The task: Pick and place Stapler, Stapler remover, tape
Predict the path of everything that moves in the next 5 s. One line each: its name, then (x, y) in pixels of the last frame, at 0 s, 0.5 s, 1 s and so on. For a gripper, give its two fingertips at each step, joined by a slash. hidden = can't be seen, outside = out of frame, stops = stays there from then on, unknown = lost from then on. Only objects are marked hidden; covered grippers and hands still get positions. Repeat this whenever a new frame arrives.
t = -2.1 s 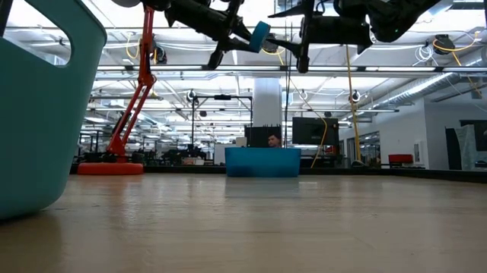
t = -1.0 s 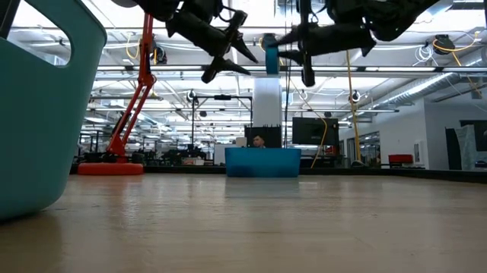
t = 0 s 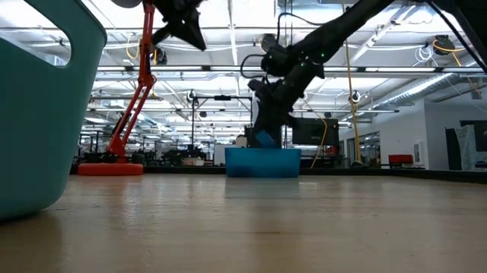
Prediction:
left gripper: (203, 51)/(205, 49) (202, 45)/(204, 43) (201, 43)/(204, 41) (200, 44)/(203, 41) (203, 46)/(205, 43) (209, 52)/(212, 49) (211, 52)/(214, 49) (211, 52)/(215, 48) (212, 50)/(216, 47) stops
right gripper: (260, 142)/(253, 139) (263, 154)/(256, 151) (267, 160)/(258, 156) (268, 162)/(258, 158) (257, 148)/(250, 146) (256, 144)/(250, 142) (259, 159)/(254, 157) (266, 159)/(260, 157) (272, 155)/(267, 153) (274, 152)/(269, 150) (263, 86)/(259, 84)

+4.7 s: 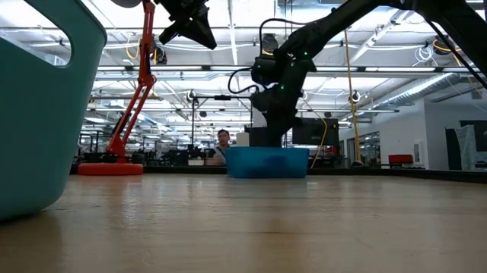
left gripper: (214, 49)/(217, 46) (215, 48)/(218, 45) (223, 41)/(226, 37) (225, 39)/(228, 34) (226, 37)/(229, 34) (226, 37)/(229, 33) (216, 27)/(218, 23) (178, 21)/(180, 17) (124, 42)/(126, 39) (114, 53)/(116, 49) (114, 55)/(115, 51)
right gripper: (274, 151)/(269, 149) (255, 42)/(253, 40) (311, 65)/(309, 61) (356, 64)/(354, 60) (377, 68)/(375, 65) (387, 71)/(384, 67) (387, 69)/(385, 66) (387, 65)/(384, 61) stops

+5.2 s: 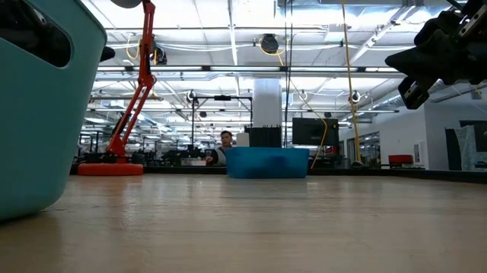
left gripper: (113, 56)/(115, 52) (110, 57)/(112, 53) (113, 65)/(114, 61) (106, 79)/(107, 75) stops

